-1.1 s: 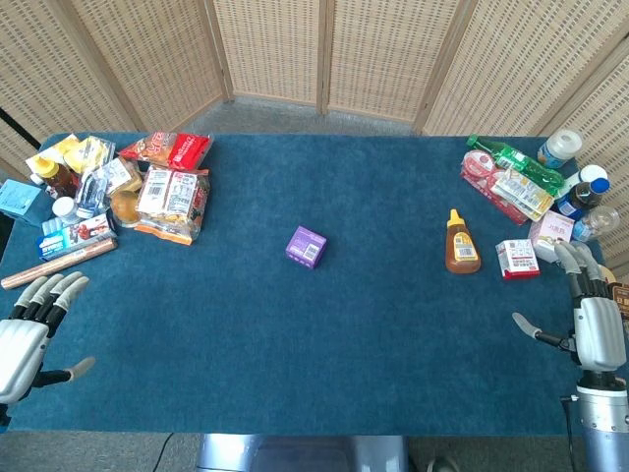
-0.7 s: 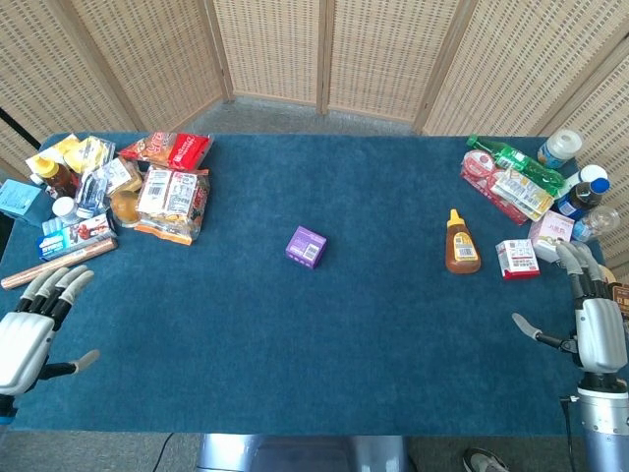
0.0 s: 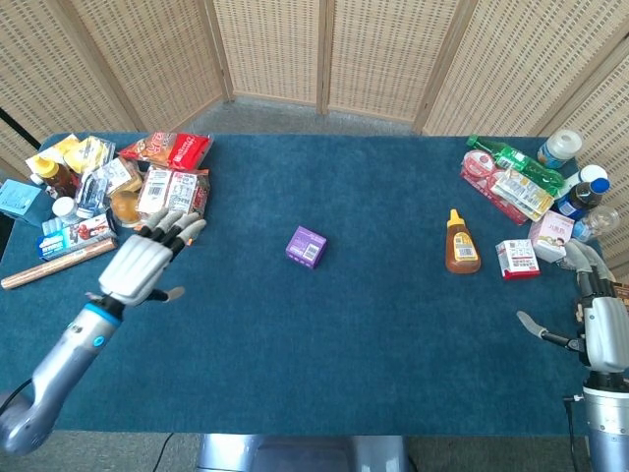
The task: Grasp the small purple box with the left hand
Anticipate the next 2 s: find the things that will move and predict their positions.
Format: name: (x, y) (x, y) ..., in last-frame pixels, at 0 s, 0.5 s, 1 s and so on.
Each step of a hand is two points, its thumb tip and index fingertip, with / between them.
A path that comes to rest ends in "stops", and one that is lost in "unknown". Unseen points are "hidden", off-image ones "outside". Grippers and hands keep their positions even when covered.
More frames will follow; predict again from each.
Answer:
small purple box: (306, 247) (306, 247) (306, 247) (304, 248) (293, 242)
left robot hand: (183, 290)/(204, 222) (240, 273)/(273, 214) (288, 270)/(323, 219) (303, 270)/(329, 230) (295, 261)/(318, 221)
right robot hand: (519, 314)/(566, 245) (527, 311)/(578, 242) (542, 308)/(602, 238) (549, 308)/(613, 236) (545, 311)/(608, 239)

